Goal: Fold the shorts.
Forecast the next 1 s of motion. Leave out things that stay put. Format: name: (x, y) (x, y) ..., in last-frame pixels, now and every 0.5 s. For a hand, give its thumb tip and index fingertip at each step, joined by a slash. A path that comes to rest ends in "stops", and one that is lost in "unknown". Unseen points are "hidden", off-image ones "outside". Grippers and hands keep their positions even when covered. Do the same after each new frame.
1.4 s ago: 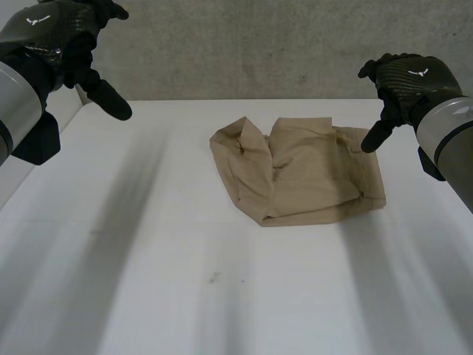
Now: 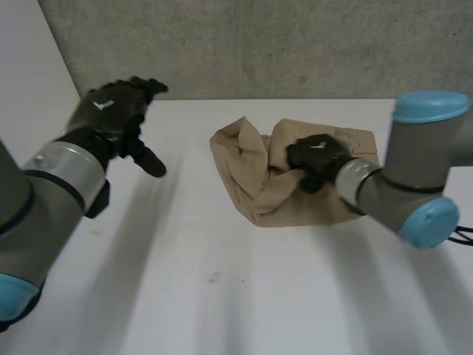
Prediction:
tan shorts: (298, 173) (232, 224) (231, 224)
left robot hand: (161, 172)/(165, 89) (112, 146)/(103, 59) (154, 178)/(154, 97)
right robot hand: (304, 188)/(292, 166) (142, 300)/(98, 232) (281, 206)/(247, 143)

